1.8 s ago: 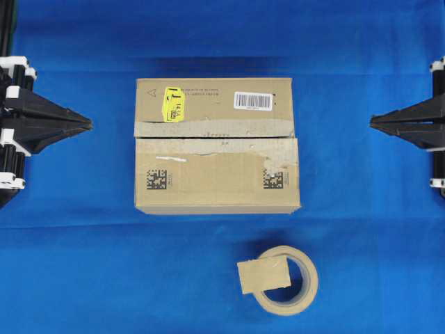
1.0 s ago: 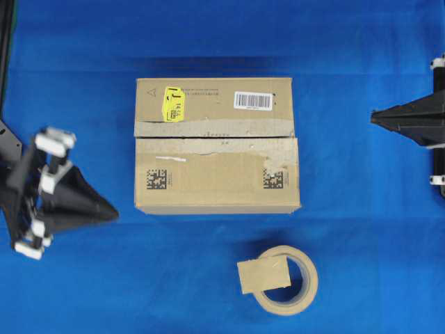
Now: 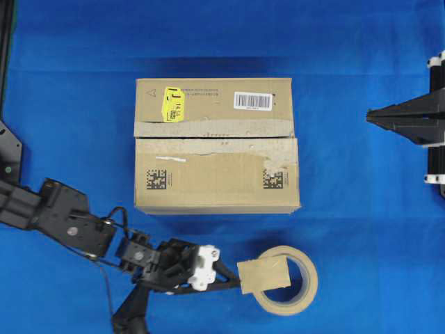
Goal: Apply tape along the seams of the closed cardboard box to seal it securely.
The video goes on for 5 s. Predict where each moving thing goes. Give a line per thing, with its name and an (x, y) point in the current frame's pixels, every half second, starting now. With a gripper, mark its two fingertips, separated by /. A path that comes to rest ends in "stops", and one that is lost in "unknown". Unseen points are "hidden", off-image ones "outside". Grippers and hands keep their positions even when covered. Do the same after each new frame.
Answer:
beige tape strip: (264, 274) (265, 274) (265, 274) (261, 254) (250, 204) (238, 154) (228, 141) (223, 142) (218, 143) stops
robot's left gripper: (240, 290)/(222, 292) (259, 285)/(240, 288) (249, 282)/(246, 282) (247, 282)/(244, 282) (238, 232)/(236, 233) (230, 163)/(229, 163) (225, 146)/(223, 147) (211, 152)/(209, 152) (203, 150)/(200, 151) (199, 150)/(196, 150) (199, 149)/(197, 149)
robot's right gripper: (383, 126)/(381, 110) (382, 128)/(381, 112) (382, 129)/(381, 113) (381, 130)/(380, 114) (383, 129)/(381, 112) (385, 127)/(384, 110) (383, 128)/(382, 111) (379, 130)/(378, 113) (369, 133)/(368, 117) (359, 135)/(358, 119) (329, 139)/(328, 124)

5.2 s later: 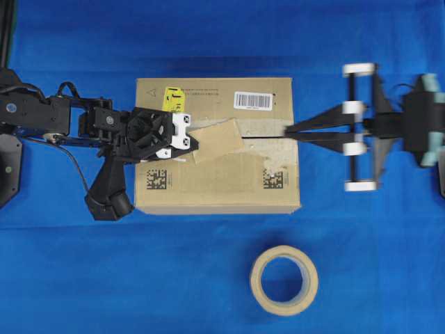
robot's left gripper: (199, 149)/(197, 149) (199, 149)/(196, 149) (199, 149)/(197, 149) (199, 148)/(196, 149) (203, 142)/(194, 144) (208, 133)/(186, 141) (203, 128)/(179, 136) (191, 116)/(172, 129) (184, 133)/(184, 136) (206, 139)/(206, 142) (214, 135)/(214, 138)
robot's right gripper: (298, 141)/(297, 126) (244, 155)/(242, 116) (233, 154)/(233, 119) (234, 156)/(234, 122) (234, 155)/(234, 122) (234, 154)/(235, 121) (236, 155)/(237, 122) (243, 153)/(244, 118) (238, 119)/(239, 105) (214, 127)/(215, 114) (208, 137)/(209, 125)

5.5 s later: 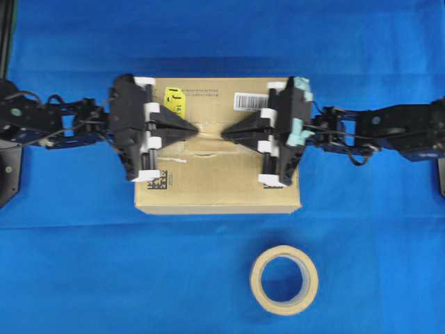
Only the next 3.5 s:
robot's left gripper: (189, 128)/(189, 131) (178, 128)/(179, 131) (210, 138)/(210, 141) (219, 145)/(219, 148) (190, 151)/(191, 154) (181, 152)/(181, 155) (176, 155)/(175, 158) (118, 140)/(118, 144)
robot's right gripper: (236, 144)/(238, 133) (256, 143)/(258, 131) (233, 133)/(234, 120) (211, 144)/(212, 132) (224, 155)/(226, 144) (245, 165)/(247, 155) (265, 163)/(266, 150) (343, 148)/(341, 134)

